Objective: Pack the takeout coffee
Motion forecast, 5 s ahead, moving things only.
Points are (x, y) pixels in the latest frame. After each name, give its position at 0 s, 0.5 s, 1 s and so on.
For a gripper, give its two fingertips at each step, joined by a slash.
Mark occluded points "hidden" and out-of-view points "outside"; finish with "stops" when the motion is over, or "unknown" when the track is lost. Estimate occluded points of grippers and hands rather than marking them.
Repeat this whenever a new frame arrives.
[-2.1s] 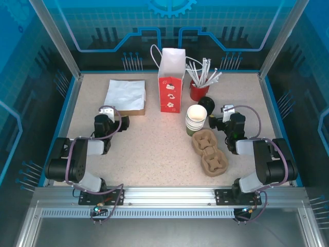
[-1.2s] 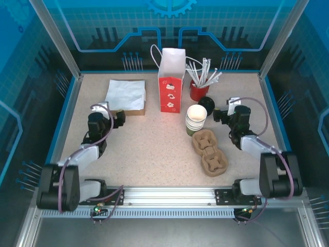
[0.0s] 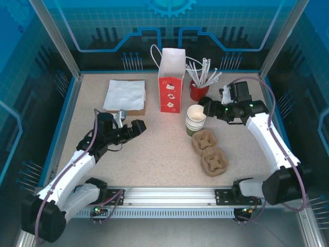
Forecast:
green paper cup: (196, 116) (196, 115) (196, 114) (193, 105) (182, 107) (164, 133) (161, 140) stops
stack of paper cups: (195, 121) (194, 121) (192, 121) (187, 119) stops
robot's left gripper: (136, 133)/(146, 126) (135, 132)/(146, 125) (135, 132)/(146, 125) (133, 128)/(145, 120) (126, 122)/(139, 114) (120, 124)/(133, 116) (120, 128)/(133, 119) (127, 129)/(139, 120) (132, 131)/(143, 122) (133, 131)/(145, 122) (134, 132)/(145, 123)
robot's right gripper: (205, 111)/(215, 114) (206, 114)/(209, 115) (206, 115)/(207, 115) (204, 104)/(204, 104) (195, 102)/(195, 102) (170, 132)/(171, 132) (166, 135)/(170, 134) (173, 119)/(181, 116) (219, 113)/(227, 116) (215, 108)/(220, 111) (212, 105)/(216, 108)

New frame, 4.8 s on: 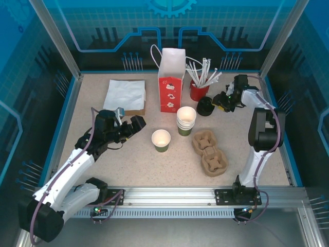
black cup lid: (206, 104) (206, 104) (206, 102) (206, 103) (206, 104) (206, 104) (205, 104) (206, 103) (210, 101) (213, 100) (203, 106)
robot's left gripper: (134, 131)/(145, 123) (134, 132)/(146, 123) (134, 132)/(146, 123) (133, 132)/(145, 123) (133, 132)/(145, 123) (133, 132)/(145, 123) (133, 132)/(145, 123) (133, 132)/(145, 123) (133, 128)/(145, 119) (151, 115)/(161, 110) (176, 113)/(187, 110)
robot's right gripper: (213, 104)/(218, 108) (211, 105)/(215, 107) (212, 106)/(214, 107) (212, 107)/(215, 108) (213, 103)/(216, 105) (211, 103)/(214, 105) (211, 105)/(214, 106) (212, 105)/(214, 105) (216, 105)/(218, 106) (217, 102)/(219, 103) (202, 111)/(203, 111)

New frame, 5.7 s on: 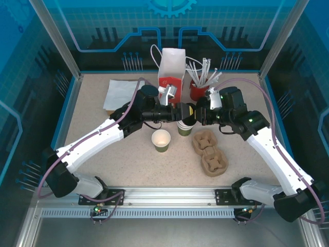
black cup lid: (190, 114) (186, 115) (172, 112) (167, 111) (168, 111) (170, 111) (170, 111) (171, 107) (171, 102) (170, 104) (169, 106)
robot's left gripper: (185, 114)/(192, 112) (183, 115)/(185, 115) (165, 113)/(169, 114) (162, 111)/(166, 113) (164, 110)/(168, 112) (166, 111)/(170, 113) (162, 110)/(174, 117) (145, 110)/(161, 110) (154, 116)/(162, 105) (160, 114)/(164, 98) (161, 114)/(163, 98)
robot's right gripper: (196, 114)/(197, 113) (194, 113)/(198, 113) (194, 102)/(201, 108) (182, 95)/(184, 107) (175, 97)/(177, 108) (172, 101)/(173, 105) (174, 103)/(174, 104) (178, 102)/(179, 103) (171, 100)/(172, 100) (168, 105)/(168, 105) (168, 108)/(168, 108)

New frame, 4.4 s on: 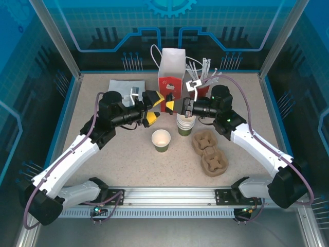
robot's left gripper: (159, 113)/(163, 98) (161, 114)/(163, 98) (162, 114)/(164, 98) (163, 112)/(165, 98) (164, 112)/(165, 97) (165, 113)/(166, 97) (166, 113)/(166, 96) (167, 113)/(168, 97) (167, 112)/(167, 96) (167, 111)/(167, 96) (164, 114)/(166, 100)

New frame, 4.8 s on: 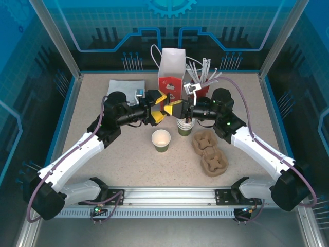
black cup lid: (167, 104) (165, 109) (162, 115) (158, 120) (154, 126) (156, 132) (158, 134) (159, 135) (160, 136) stops
robot's left gripper: (166, 112)/(167, 97) (162, 116)/(166, 103) (158, 121)/(164, 109) (155, 122)/(161, 111) (147, 130)/(157, 121) (148, 133)/(161, 129) (149, 135)/(163, 133) (151, 135)/(164, 134) (152, 135)/(166, 134) stops
robot's right gripper: (166, 108)/(166, 107) (166, 112)/(166, 111) (165, 115)/(168, 113) (164, 118)/(168, 115) (179, 121)/(188, 118) (202, 123)/(216, 121) (208, 124)/(223, 122) (208, 125)/(224, 123) stops

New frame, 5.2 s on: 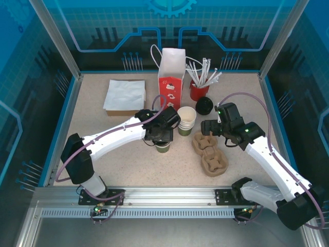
robot's left gripper: (153, 136)/(167, 136) (154, 136)/(168, 137) (154, 137)/(168, 138) (155, 137)/(170, 139) (155, 136)/(172, 138) (151, 129)/(171, 131) (136, 128)/(153, 124) (146, 136)/(159, 131) (147, 140)/(159, 135) stops
robot's right gripper: (205, 126)/(225, 124) (205, 126)/(225, 125) (205, 127)/(225, 126) (205, 127)/(225, 125) (205, 127)/(224, 126) (202, 127)/(222, 126) (186, 135)/(200, 133) (168, 143)/(178, 139) (168, 138)/(176, 136) stops

